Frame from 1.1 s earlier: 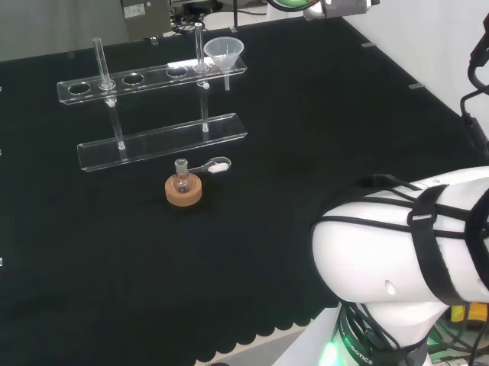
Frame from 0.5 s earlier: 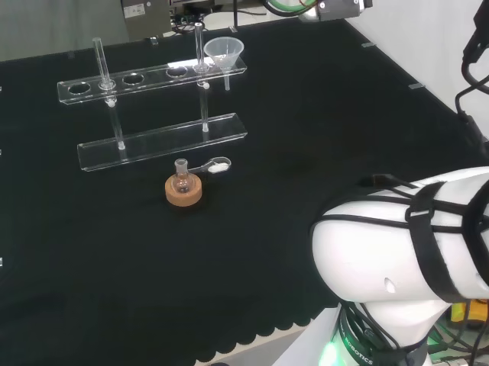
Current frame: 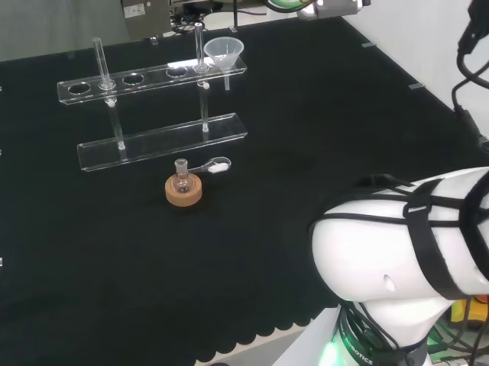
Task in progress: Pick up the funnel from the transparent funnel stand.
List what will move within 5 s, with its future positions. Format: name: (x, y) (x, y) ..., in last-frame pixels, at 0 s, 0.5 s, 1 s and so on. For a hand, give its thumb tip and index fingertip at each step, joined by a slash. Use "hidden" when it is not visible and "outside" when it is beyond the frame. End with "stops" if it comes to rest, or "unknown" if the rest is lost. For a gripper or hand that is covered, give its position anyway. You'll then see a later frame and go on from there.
white robot hand: outside outside outside outside (208, 25)/(223, 3) (213, 42)/(222, 13) (214, 54)/(216, 21) (216, 61)/(214, 26) (218, 66)/(212, 30) stops

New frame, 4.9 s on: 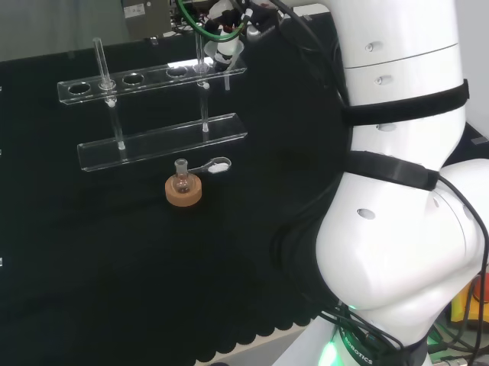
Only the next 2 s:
robot's hand: (216, 49) (215, 51) (218, 54) (222, 55) (228, 39)

